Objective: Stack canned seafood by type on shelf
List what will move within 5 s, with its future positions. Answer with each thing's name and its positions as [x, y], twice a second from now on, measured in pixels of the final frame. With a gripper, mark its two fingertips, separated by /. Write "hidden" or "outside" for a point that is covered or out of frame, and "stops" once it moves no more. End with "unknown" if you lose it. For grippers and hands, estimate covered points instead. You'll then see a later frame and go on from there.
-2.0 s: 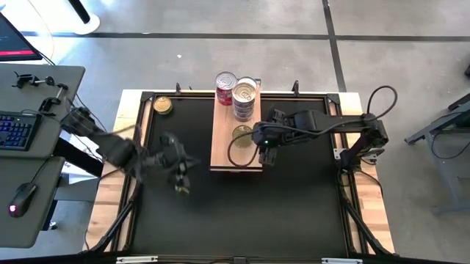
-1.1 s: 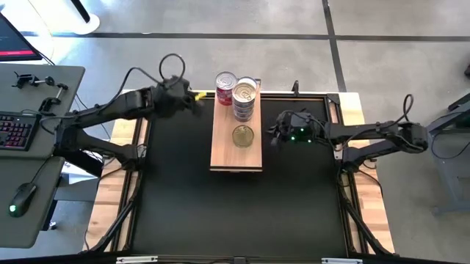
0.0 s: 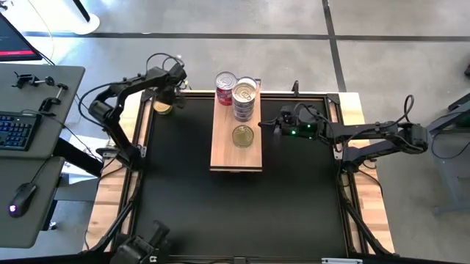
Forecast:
small gold-lidded can: [163, 106] [167, 108] [172, 134] [174, 174] hidden hidden hidden hidden [192, 220] [198, 218] [216, 215]
left gripper: [173, 109]/[156, 99] [174, 114]/[161, 102] [174, 141]/[170, 126] [170, 181]/[178, 166] [158, 210]/[173, 199] [164, 217]/[180, 207] [175, 220]/[191, 208] [182, 224]/[196, 211] [169, 230]/[181, 217] [178, 227]/[188, 214] [204, 222]/[209, 210]
right gripper: [258, 125]/[258, 123] [258, 127]/[258, 125] [258, 134]/[258, 132] [258, 145]/[258, 143] [258, 162]/[257, 160] [260, 169]/[259, 167] [262, 173]/[262, 171] [265, 179]/[265, 176] [266, 188]/[266, 186] [269, 197]/[269, 195] [271, 202]/[271, 200]

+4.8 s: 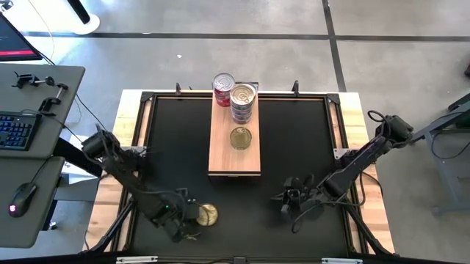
small gold-lidded can: [207, 215] [228, 216] [247, 219] [249, 216] [249, 216] [248, 217] [246, 218] [244, 217] stops
left gripper: [195, 222]/[200, 209] [218, 221]/[222, 210] [237, 223]/[240, 213] [237, 221]/[240, 211] [238, 221]/[240, 211] [237, 221]/[239, 212] [236, 221]/[238, 213] [236, 222]/[237, 213] [229, 224]/[232, 214] [212, 227]/[214, 221] [206, 229]/[208, 225]
right gripper: [270, 199]/[270, 197] [273, 206]/[273, 204] [273, 210]/[273, 207] [273, 218]/[273, 214] [260, 219]/[259, 215] [258, 219]/[257, 215] [254, 219]/[253, 215] [250, 218]/[250, 211] [255, 221]/[253, 201] [246, 225]/[246, 205] [242, 225]/[244, 207]

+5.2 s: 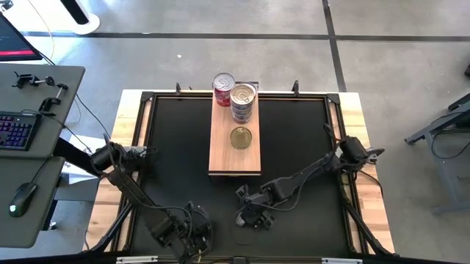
small gold-lidded can: [242, 216] [238, 216] [239, 187] [245, 144] [239, 130] [238, 128] [237, 129] stops
left gripper: [207, 230]/[209, 225] [204, 211]/[204, 207] [202, 195]/[202, 192] [200, 197]/[199, 193] [196, 203]/[193, 200] stops
right gripper: [241, 225]/[244, 208] [238, 225]/[238, 208] [241, 196]/[238, 179] [246, 154]/[244, 136] [240, 140]/[239, 122] stops

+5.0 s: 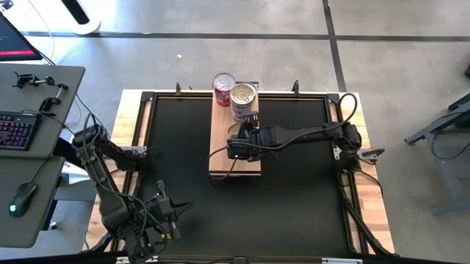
left gripper: [195, 202]/[192, 201] [192, 204]/[190, 202] [190, 202]/[188, 201] [192, 202]/[189, 200] [192, 202]/[190, 199] [213, 172]/[212, 168] [227, 138]/[227, 133] [221, 119]/[220, 115] [225, 117]/[224, 113] [230, 113]/[229, 109] [232, 112]/[232, 109]
right gripper: [239, 142]/[239, 123] [242, 142]/[242, 123] [242, 143]/[242, 123] [245, 147]/[245, 121] [256, 137]/[257, 115] [273, 131]/[275, 114] [284, 134]/[287, 121] [284, 131]/[287, 120] [287, 121]/[288, 118] stops

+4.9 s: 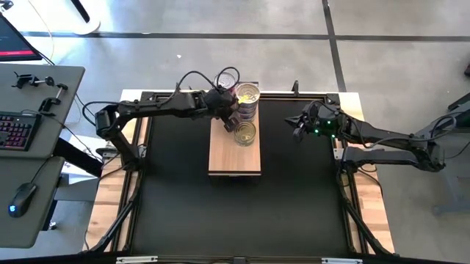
left gripper: [236, 114]/[236, 110] [216, 106]/[215, 103] [221, 106]/[221, 104] [198, 130]/[198, 128] [189, 141]/[189, 139] [190, 144]/[190, 142] [190, 144]/[190, 142] [190, 144]/[190, 142] [186, 142]/[186, 140] [180, 139]/[180, 136] [178, 139]/[178, 137]
right gripper: [283, 121]/[284, 118] [283, 125]/[283, 122] [283, 118]/[283, 116] [286, 112]/[286, 110] [286, 119]/[286, 117] [283, 135]/[283, 133] [294, 153]/[294, 150] [296, 162]/[296, 159] stops

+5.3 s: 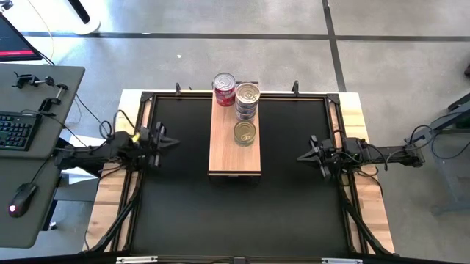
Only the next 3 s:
left gripper: [181, 143]/[181, 141] [185, 153]/[185, 150] stops

